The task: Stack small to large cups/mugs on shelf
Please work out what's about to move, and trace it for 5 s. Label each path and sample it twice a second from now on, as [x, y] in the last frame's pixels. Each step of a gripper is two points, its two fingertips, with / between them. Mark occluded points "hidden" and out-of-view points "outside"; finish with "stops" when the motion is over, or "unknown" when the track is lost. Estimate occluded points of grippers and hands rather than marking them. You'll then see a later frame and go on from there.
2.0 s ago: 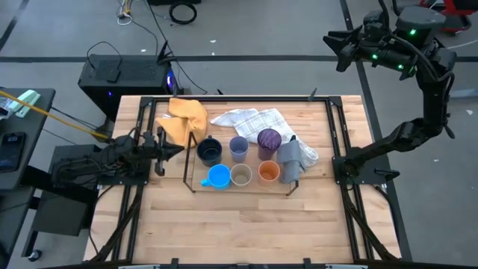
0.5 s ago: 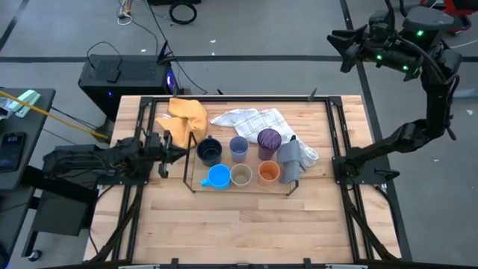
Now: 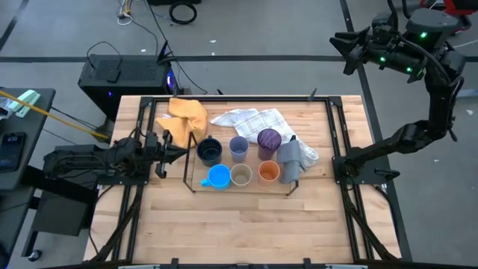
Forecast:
robot's right gripper: [330, 39]/[335, 34] [334, 39]/[339, 35] [341, 42]/[346, 37] [398, 76]/[402, 70] outside [370, 84]/[372, 78] [321, 112]/[322, 107] [308, 129]/[306, 124] [308, 124]/[307, 119] [299, 128]/[298, 122] [316, 134]/[314, 127]

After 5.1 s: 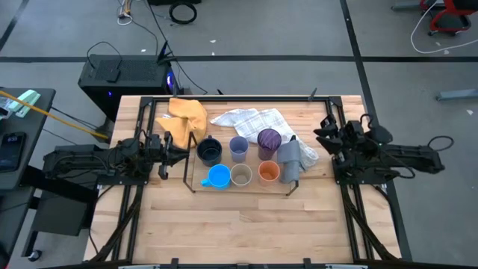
robot's right gripper: [316, 135]/[313, 129] [304, 141]/[304, 135] [308, 142]/[307, 136] [304, 143]/[304, 137] [298, 153]/[298, 147] stops

